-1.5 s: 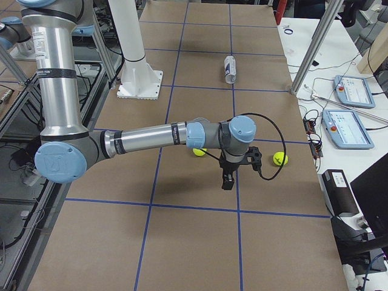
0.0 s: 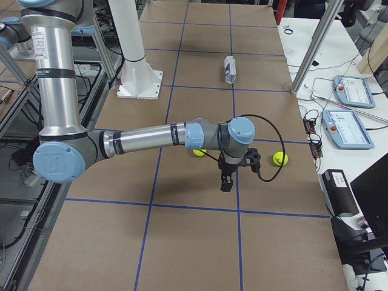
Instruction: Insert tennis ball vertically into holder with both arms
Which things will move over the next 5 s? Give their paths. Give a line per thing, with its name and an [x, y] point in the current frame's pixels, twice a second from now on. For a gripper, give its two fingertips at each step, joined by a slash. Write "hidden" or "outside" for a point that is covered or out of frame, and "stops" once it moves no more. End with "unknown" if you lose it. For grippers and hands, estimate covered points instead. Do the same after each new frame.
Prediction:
robot's left gripper: outside/[218, 3] outside/[219, 3] [223, 3]/[221, 7] [232, 14]/[225, 17] [233, 35]/[223, 37] [234, 56]/[221, 58] [237, 68]/[223, 69] [235, 72]/[222, 73] [236, 72]/[223, 73] [237, 74]/[224, 75] [234, 77]/[222, 78]
robot's right gripper: [221, 169]/[223, 189] [222, 169]/[224, 188] [222, 168]/[224, 187] [221, 167]/[224, 187] [221, 164]/[224, 183] [220, 159]/[223, 179] [220, 158]/[225, 177] [216, 162]/[222, 181] [213, 165]/[219, 184] stops

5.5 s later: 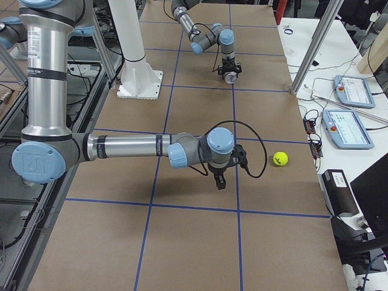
clear tennis ball can: [230, 72] [230, 72] [231, 73] [232, 70] [234, 67] [235, 64] [231, 65] [227, 65] [224, 66] stops
robot's left gripper: [236, 78]/[223, 79] [237, 80]/[224, 81] [236, 80]/[224, 82] [237, 80]/[226, 82] [246, 70]/[235, 74] [246, 61]/[235, 65] [240, 56]/[229, 60] [234, 55]/[224, 58] [232, 55]/[222, 58] stops
robot's right gripper: [213, 166]/[219, 185] [213, 166]/[219, 185] [213, 166]/[218, 185] [213, 166]/[218, 185] [214, 165]/[220, 184] [221, 154]/[226, 172] [219, 141]/[222, 157] [213, 136]/[215, 152] [206, 133]/[209, 148] [201, 135]/[204, 149] [199, 139]/[202, 152]

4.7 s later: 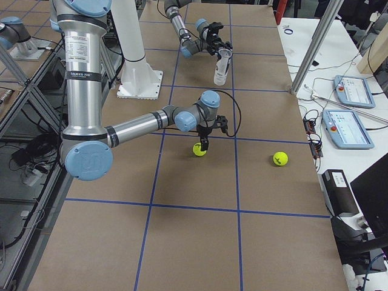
clear tennis ball can: [222, 67] [222, 67] [221, 68] [220, 69] [219, 70] [217, 71] [216, 73] stops
yellow tennis ball: [199, 149] [199, 149] [200, 147] [202, 145] [203, 142] [208, 123] [216, 94] [221, 71] [221, 60] [220, 52] [219, 53]
robot's left gripper: [231, 56]/[221, 59] [231, 56]/[220, 59] [230, 57]/[220, 59] [230, 57]/[220, 59] [229, 58]/[218, 61] [224, 62]/[214, 65] stops
robot's right gripper: [200, 137]/[203, 151] [198, 139]/[201, 153] [197, 141]/[200, 154] [197, 143]/[200, 156] [199, 143]/[201, 153] [211, 121]/[211, 131] [218, 90]/[218, 99] [221, 64]/[220, 73] [221, 51]/[219, 60] [220, 50]/[218, 58] [218, 52]/[216, 60]

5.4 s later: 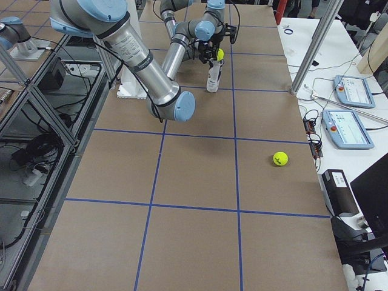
robot's right gripper: [217, 52]/[215, 61] [217, 52]/[215, 61] [216, 52]/[214, 61] [216, 51]/[214, 62] [216, 51]/[214, 62] [221, 53]/[218, 65] [225, 60]/[222, 71] [248, 90]/[247, 102] [275, 128]/[274, 140] [287, 144]/[286, 156] [283, 150]/[283, 162]

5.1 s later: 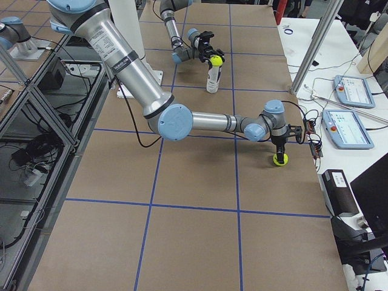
yellow tennis ball: [216, 61] [216, 61] [216, 61] [216, 61] [216, 61] [216, 61] [215, 61] [215, 61] [214, 69] [213, 79] [212, 85]
yellow tennis ball: [280, 159] [281, 158] [282, 157] [265, 131] [244, 98] [222, 65] [217, 55] [218, 52] [217, 53] [216, 55] [215, 60]
robot's right gripper: [283, 151]/[282, 163] [281, 154]/[281, 165] [281, 155]/[281, 164] [280, 128]/[279, 137] [243, 79]/[239, 89] [220, 58]/[216, 67] [215, 52]/[212, 61] [218, 49]/[215, 57] [216, 52]/[213, 61] stops

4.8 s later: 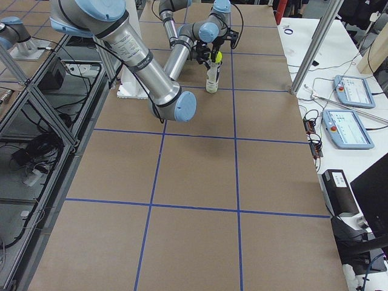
yellow tennis ball: [216, 56] [214, 67] [213, 75] [213, 75] [213, 75] hidden hidden hidden [213, 75] stops
robot's left gripper: [220, 64]/[208, 68] [220, 65]/[208, 68] [221, 65]/[208, 68] [220, 64]/[208, 67] [218, 51]/[205, 54] [224, 36]/[214, 39] [243, 32]/[238, 37] [256, 23]/[253, 30] [247, 14]/[249, 18] [240, 6]/[240, 10] [231, 1]/[232, 5]
robot's right gripper: [216, 54]/[213, 63] [216, 55]/[213, 63] [217, 53]/[213, 64] [218, 51]/[214, 62] [225, 56]/[221, 68] [234, 79]/[231, 91] [242, 106]/[242, 120] [247, 129]/[249, 144] [246, 148]/[247, 165] [242, 170]/[244, 189] [246, 168]/[247, 188]

